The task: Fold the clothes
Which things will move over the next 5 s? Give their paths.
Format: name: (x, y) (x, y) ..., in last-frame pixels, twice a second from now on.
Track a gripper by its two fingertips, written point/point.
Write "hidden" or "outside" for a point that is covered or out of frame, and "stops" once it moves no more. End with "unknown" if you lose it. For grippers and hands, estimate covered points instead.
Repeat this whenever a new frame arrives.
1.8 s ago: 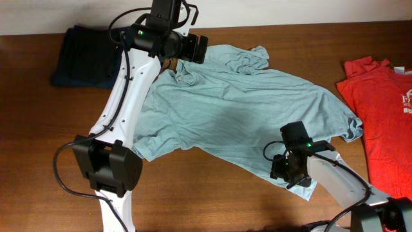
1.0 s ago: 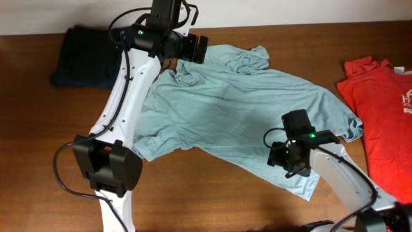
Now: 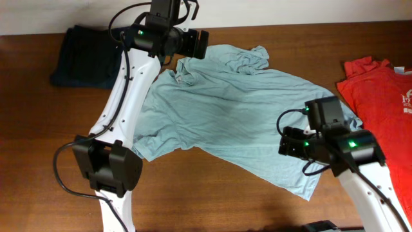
robot's left gripper: (174, 36)/(205, 43) (140, 59)/(171, 57) (96, 81)/(127, 71) (100, 102)/(130, 92) (111, 84)/(140, 74) (114, 81)/(143, 72) (114, 80)/(143, 71) (115, 86)/(143, 77) (114, 120)/(142, 110) (119, 135)/(141, 127) (132, 142)/(138, 139)
robot's right gripper: (281, 142)/(308, 149) (294, 149)/(323, 156) (295, 149)/(327, 158) (295, 159)/(329, 173) (286, 178)/(309, 197) (289, 177)/(310, 197) (297, 185)/(307, 197) (300, 190)/(301, 190) stops

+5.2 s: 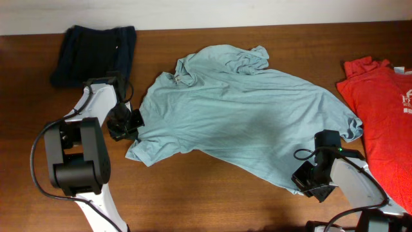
light teal T-shirt: (242, 115) (241, 116) (241, 113) (240, 110) (239, 106) (245, 106) (247, 107) (248, 107) (250, 110) stops
robot's left gripper: (136, 140)/(136, 140) (132, 135)/(132, 135) (125, 132)/(125, 132) (121, 126)/(121, 126) (128, 92)/(128, 92) (132, 81)/(132, 81) (131, 84)/(131, 84) (131, 76)/(131, 76) (152, 72)/(152, 72) (163, 70)/(163, 70) (157, 57)/(178, 56)
robot's right gripper: (300, 190)/(300, 190) (305, 187)/(305, 187) (315, 184)/(315, 184) (319, 177)/(319, 178) (324, 163)/(324, 163) (342, 176)/(342, 176) (348, 180)/(348, 180) (345, 172)/(345, 172) (340, 154)/(340, 154) (338, 141)/(338, 142) (330, 123)/(349, 137)

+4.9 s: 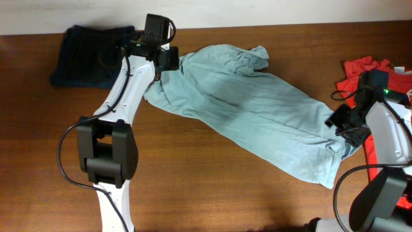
light teal T-shirt: (252, 111) (252, 111) (252, 111) (252, 111) (252, 111) (239, 113) (226, 115) stops
robot's left gripper: (160, 61)/(173, 60) (164, 67)/(164, 67) (164, 90)/(164, 90) (158, 91)/(158, 91) (153, 93)/(153, 93) (142, 106)/(142, 106) (123, 129)/(123, 129) (136, 74)/(138, 74) (150, 78)/(151, 78) (152, 85)/(153, 85) (152, 85)/(153, 85)
robot's right gripper: (330, 127)/(346, 140) (302, 128)/(310, 131) (295, 129)/(298, 131) (295, 130)/(297, 131) (295, 130)/(297, 131) (295, 131)/(297, 131) (295, 131)/(297, 132) (316, 134)/(319, 135) (323, 146)/(329, 151) (323, 145)/(330, 152) (328, 147)/(328, 147)

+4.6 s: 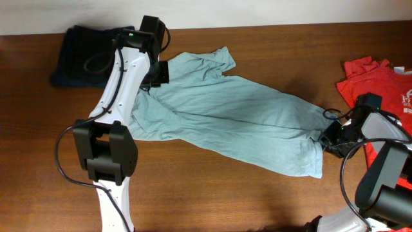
robot's left gripper: (152, 85)/(153, 85) (152, 85)/(153, 85) (152, 85)/(153, 85) (151, 78)/(158, 77) (145, 70)/(159, 69) (97, 74)/(126, 63) stops
robot's right gripper: (321, 144)/(329, 151) (329, 147)/(329, 147) (337, 147)/(337, 147) (340, 142)/(350, 148) (277, 116)/(287, 116) (190, 114)/(200, 101) (185, 126)/(193, 110) (183, 127)/(192, 108) (183, 126)/(192, 108) (186, 121)/(196, 104) (199, 91)/(214, 73)

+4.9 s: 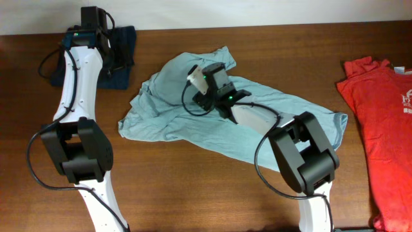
robot's left gripper: (97, 73)/(126, 63) (97, 73)/(126, 63) (97, 66)/(126, 56) (121, 71)/(148, 60) (164, 53)/(192, 55) (186, 37)/(211, 50) (179, 40)/(201, 57) (183, 41)/(199, 61) (186, 44)/(200, 63) (195, 52)/(200, 58) (198, 55)/(198, 55)
robot's right gripper: (198, 93)/(212, 77) (207, 88)/(228, 74) (312, 86)/(343, 90) (339, 103)/(363, 112) (330, 108)/(351, 115) (326, 109)/(354, 118) stops

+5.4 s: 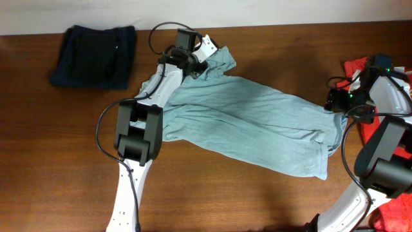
robot's left gripper: (199, 59)/(201, 61) (208, 45)/(211, 46) (216, 50)/(227, 52) (216, 52)/(226, 53) (221, 54)/(221, 54) (217, 49)/(217, 49) (213, 48)/(213, 48) (211, 49)/(211, 49) (211, 49)/(211, 49) (206, 48)/(206, 48) (178, 49)/(178, 49)
robot's right gripper: (326, 109)/(354, 119) (326, 109)/(354, 119) (326, 109)/(354, 119) (326, 109)/(354, 119) (326, 109)/(354, 119) (326, 109)/(354, 119) (326, 108)/(354, 117) (326, 104)/(354, 114) (327, 111)/(346, 116) (335, 113)/(335, 113) (330, 105)/(330, 105)

